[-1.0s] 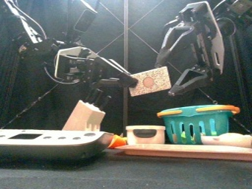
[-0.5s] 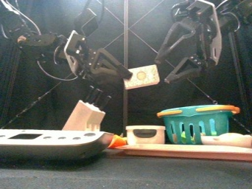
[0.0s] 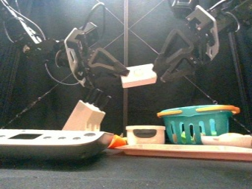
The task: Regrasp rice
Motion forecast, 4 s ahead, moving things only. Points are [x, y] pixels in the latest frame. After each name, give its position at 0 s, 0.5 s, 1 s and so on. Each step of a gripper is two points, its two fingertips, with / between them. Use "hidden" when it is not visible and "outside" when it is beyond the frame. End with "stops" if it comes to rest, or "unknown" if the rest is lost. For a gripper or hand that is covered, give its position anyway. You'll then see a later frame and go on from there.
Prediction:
small rice box: [139, 76] [136, 79] [136, 80] [136, 81] [135, 84] [133, 88] stops
left gripper: [129, 73]/[127, 81] [126, 74]/[125, 84] [126, 75]/[125, 84] [126, 76]/[125, 85] [126, 77]/[124, 86] stops
right gripper: [154, 69]/[162, 80] [150, 80]/[150, 79] [144, 81]/[146, 82] [141, 82]/[145, 84] [141, 86]/[145, 88] [144, 92]/[148, 94] [143, 94]/[147, 95] [140, 98]/[145, 97] [138, 100]/[144, 97]

